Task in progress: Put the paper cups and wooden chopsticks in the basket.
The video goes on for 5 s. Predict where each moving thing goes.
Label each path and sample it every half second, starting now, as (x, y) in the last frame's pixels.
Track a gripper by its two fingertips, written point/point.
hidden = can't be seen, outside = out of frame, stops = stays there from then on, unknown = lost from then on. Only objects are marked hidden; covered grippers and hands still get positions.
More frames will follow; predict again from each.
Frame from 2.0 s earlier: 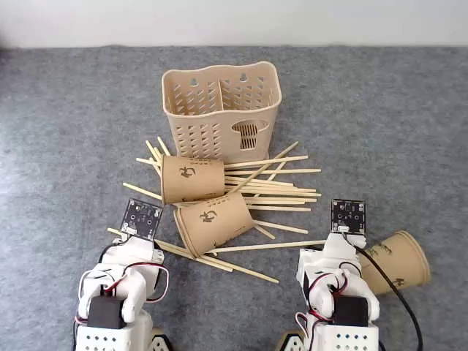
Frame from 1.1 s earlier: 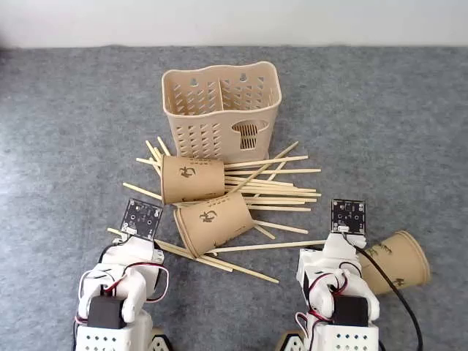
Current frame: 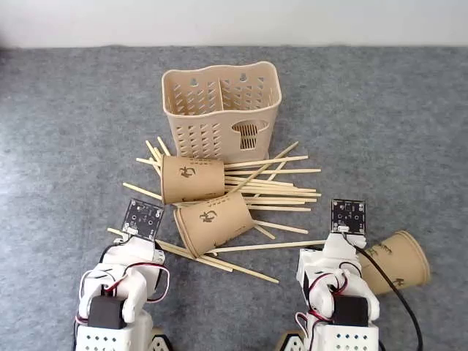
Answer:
brown paper cup: (388, 265) (388, 265) (388, 265) (388, 265) (388, 265) (388, 265) (388, 265) (388, 265) (387, 265) (386, 264) (376, 254)
left gripper: (147, 224)/(151, 225) (143, 222)/(147, 224) (110, 216)/(114, 216) stops
right gripper: (341, 232)/(337, 232) (341, 232)/(337, 232) (341, 232)/(337, 232) (329, 233)/(325, 234) (339, 231)/(331, 231) (364, 234)/(353, 232) (390, 241)/(378, 238) (417, 249)/(402, 243) (423, 255)/(397, 247) (423, 256)/(403, 249) (414, 254)/(402, 252)

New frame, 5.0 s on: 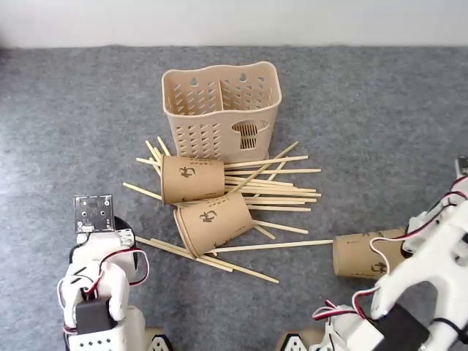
brown paper cup: (376, 254) (377, 249) (378, 246) (381, 244) (391, 245) hidden hidden (404, 266) stops
right gripper: (414, 254)/(402, 252) (407, 256)/(401, 254) (407, 253)/(401, 251) (404, 247)/(398, 246) (393, 236)/(387, 235) (386, 243)/(381, 243) (396, 254)/(389, 252) (411, 268)/(399, 262) (427, 279)/(414, 269) (425, 280)/(416, 272) (424, 280)/(417, 274)

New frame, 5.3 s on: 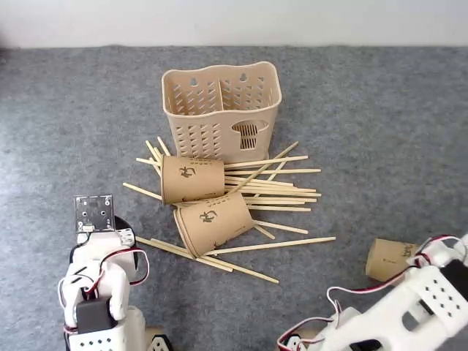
brown paper cup: (407, 266) (380, 244) (373, 235) (375, 243) (361, 247) (359, 243) (355, 246) stops
left gripper: (110, 216)/(114, 216) (110, 216)/(114, 216) (110, 216)/(114, 216) (110, 216)/(114, 216) (110, 216)/(114, 216) (109, 220)/(114, 220) (115, 219)/(142, 217) (125, 215)/(165, 213) (133, 214)/(176, 214) (139, 218)/(184, 220) (162, 224)/(217, 227)
right gripper: (423, 280)/(418, 276) (400, 260)/(395, 256) (392, 246)/(386, 243) (387, 241)/(381, 241) (371, 240)/(366, 241) (364, 238)/(359, 240) (355, 239)/(350, 241) (349, 239)/(344, 242) stops

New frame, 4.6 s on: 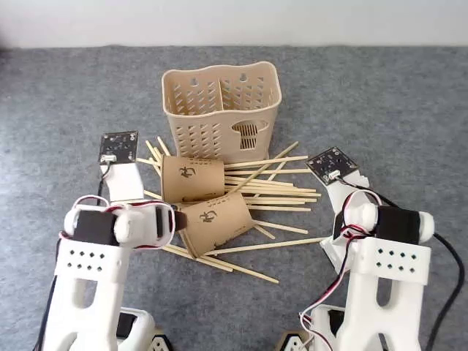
brown paper cup: (214, 224) (214, 224) (215, 223) (217, 216) (199, 200) (178, 201) (156, 202) (125, 207) (92, 213) (64, 217) (63, 219)
brown paper cup: (192, 179) (192, 179) (192, 179) (187, 175) (168, 162) (152, 166) (136, 170) stops
left gripper: (142, 218)/(186, 220) (167, 226)/(224, 228) (174, 224)/(231, 228) (189, 221)/(238, 232) (185, 218)/(204, 226) (169, 216)/(188, 225) (154, 214)/(171, 223) (114, 202)/(130, 208) (68, 187)/(81, 189) (47, 184)/(63, 188) (38, 191)/(61, 197)

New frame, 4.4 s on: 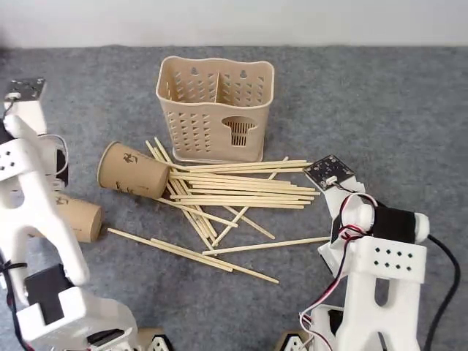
left gripper: (48, 183)/(63, 186) (40, 190)/(61, 195) (32, 196)/(59, 205) (23, 203)/(58, 214) (38, 214)/(53, 219) (38, 210)/(44, 213) (28, 197)/(34, 200) (66, 214)/(72, 217) (73, 216)/(79, 219) (73, 215)/(96, 223) (32, 226)/(44, 232)

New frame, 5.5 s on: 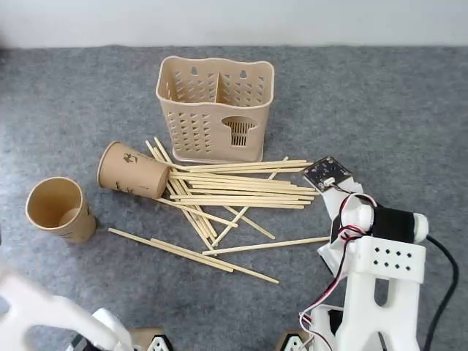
brown paper cup: hidden (355, 241) (306, 207) (258, 174) (183, 161) (112, 175) (74, 186) (63, 195) (58, 207) stops
right gripper: (346, 245)/(341, 248) (349, 234)/(344, 237) (297, 212)/(293, 216) (244, 191)/(241, 196) (173, 184)/(170, 190) (108, 197)/(106, 203) (80, 207)/(79, 213) (75, 211)/(74, 220) (77, 210)/(75, 223) (118, 185)/(112, 197) (180, 173)/(171, 182)

